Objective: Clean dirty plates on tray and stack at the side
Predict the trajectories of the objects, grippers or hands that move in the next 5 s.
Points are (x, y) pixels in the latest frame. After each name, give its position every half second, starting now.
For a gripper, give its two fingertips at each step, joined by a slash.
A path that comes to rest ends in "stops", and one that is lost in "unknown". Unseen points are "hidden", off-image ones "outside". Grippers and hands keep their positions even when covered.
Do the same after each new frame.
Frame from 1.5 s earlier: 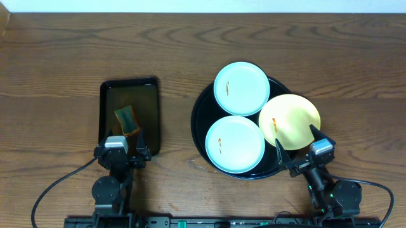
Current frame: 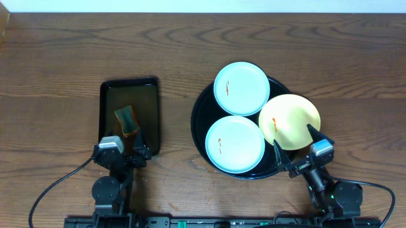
green and orange sponge: (128, 120) (128, 120) (128, 120) (128, 121) (129, 123) (131, 124) (132, 125) (133, 124) (136, 121) (135, 121) (135, 116)
robot's left gripper: (113, 129)/(142, 130) (106, 118)/(138, 121) (111, 101)/(143, 105) (114, 118)/(140, 119) (126, 129)/(136, 129) (123, 125)/(138, 125) (120, 117)/(135, 117) (131, 116)/(133, 116) (127, 116)/(140, 118) (136, 123)/(138, 124) (133, 120)/(135, 120)
robot's right gripper: (275, 140)/(306, 126) (279, 132)/(312, 116) (273, 89)/(303, 84) (260, 100)/(287, 99) stops

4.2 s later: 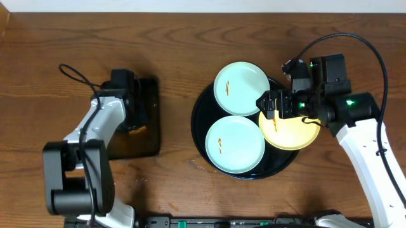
green and orange sponge: (135, 122) (136, 121) (135, 111) (141, 111) (158, 113) (185, 117) (202, 125) (214, 127) (226, 138) (233, 145) hidden
yellow plate: (289, 122) (289, 122) (289, 122) (289, 122) (289, 122) (289, 124) (310, 127) (337, 128) stops
robot's left gripper: (129, 122)/(141, 123) (136, 124)/(137, 124) (131, 115)/(133, 115) (137, 117)/(139, 117) (156, 120)/(157, 120) (181, 122)/(182, 123) (199, 131)/(200, 131) (211, 133)/(213, 134) (231, 144)/(232, 145) (223, 143)/(225, 144) (209, 131)/(210, 131)
robot's right gripper: (258, 102)/(286, 100) (258, 103)/(286, 100) (261, 96)/(285, 95) (259, 88)/(275, 88) (260, 124)/(274, 125) (257, 143)/(268, 144) (260, 145)/(265, 146) (260, 139)/(261, 139) stops

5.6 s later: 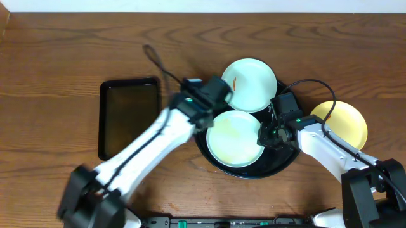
mint green plate: (235, 139) (235, 139) (235, 139) (235, 139) (235, 139) (235, 139) (237, 139) (240, 141) (239, 144) (234, 137) (209, 116)
robot's left gripper: (190, 116)/(192, 117) (128, 112)/(130, 112) (126, 127)/(136, 126) (147, 115)/(161, 116) (201, 120)/(212, 126) (212, 130)/(213, 130) (215, 128)/(216, 129) (219, 129)/(220, 129) (219, 129)/(220, 129) (203, 123)/(211, 128) (126, 108)/(141, 109)
robot's right gripper: (264, 140)/(264, 140) (263, 140)/(263, 140) (263, 140)/(263, 140) (263, 140)/(263, 140) (262, 139)/(262, 139) (262, 139)/(262, 139) (258, 140)/(263, 140) (257, 140)/(263, 140) (255, 137)/(256, 137) (251, 131)/(252, 131) (226, 108)/(227, 108)

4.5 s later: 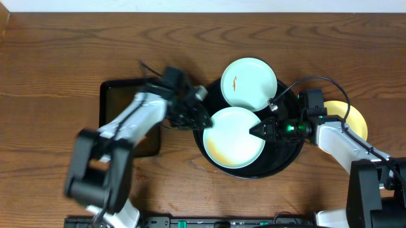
mint green plate: (234, 137) (209, 116) (152, 98) (133, 99) (133, 99) (133, 99) (134, 98) (139, 93) (142, 92) (196, 75) (274, 64)
robot's left gripper: (203, 123)/(211, 128) (126, 108)/(141, 109) (111, 114)/(127, 113) (109, 114)/(125, 114) stops
robot's right gripper: (251, 131)/(252, 131) (226, 108)/(227, 108) (169, 90)/(171, 89) (152, 94)/(154, 92) (152, 94)/(154, 92) (152, 94)/(154, 92) (152, 94)/(154, 91) (159, 88)/(161, 86) (162, 89)/(164, 87) (182, 82)/(184, 81) (304, 69)/(306, 71)

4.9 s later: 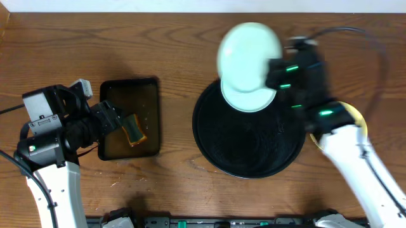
mint green plate: (249, 58) (370, 87) (395, 110) (391, 108) (390, 107) (392, 106) (401, 104) stops
yellow plate: (338, 128) (338, 128) (338, 128) (337, 128) (336, 129) (336, 128) (338, 124) (329, 105) (328, 91) stops
robot's left gripper: (108, 113)/(125, 113) (108, 113)/(125, 113) (108, 113)/(125, 113) (108, 113)/(125, 113) (122, 104)/(139, 107) stops
robot's right gripper: (278, 63)/(280, 64) (389, 101)/(389, 103) outside (405, 108)/outside (358, 131)/(366, 147) (357, 147)/(363, 155) (356, 147)/(356, 147) (343, 129)/(343, 129) (324, 117)/(324, 117) (342, 108)/(350, 117) (339, 116)/(342, 120)

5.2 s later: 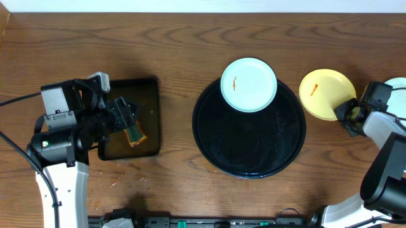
mint green plate: (249, 85) (249, 85) (249, 85) (249, 85) (250, 78) (257, 57) (259, 47) stops
yellow plate: (327, 95) (336, 92) (316, 86) (247, 118) (240, 125) stops
robot's left gripper: (123, 107)/(139, 110) (123, 107)/(139, 110) (123, 107)/(139, 110) (121, 110)/(138, 112) (121, 116)/(138, 117) (122, 116)/(138, 117) (118, 119)/(134, 119) (124, 129)/(139, 128) (136, 126)/(137, 126) (130, 121)/(138, 121) (137, 128)/(138, 128)
robot's right gripper: (343, 116)/(343, 116) (353, 112)/(353, 112) (331, 108)/(331, 108) (276, 119)/(276, 119) (266, 127)/(268, 127) stops

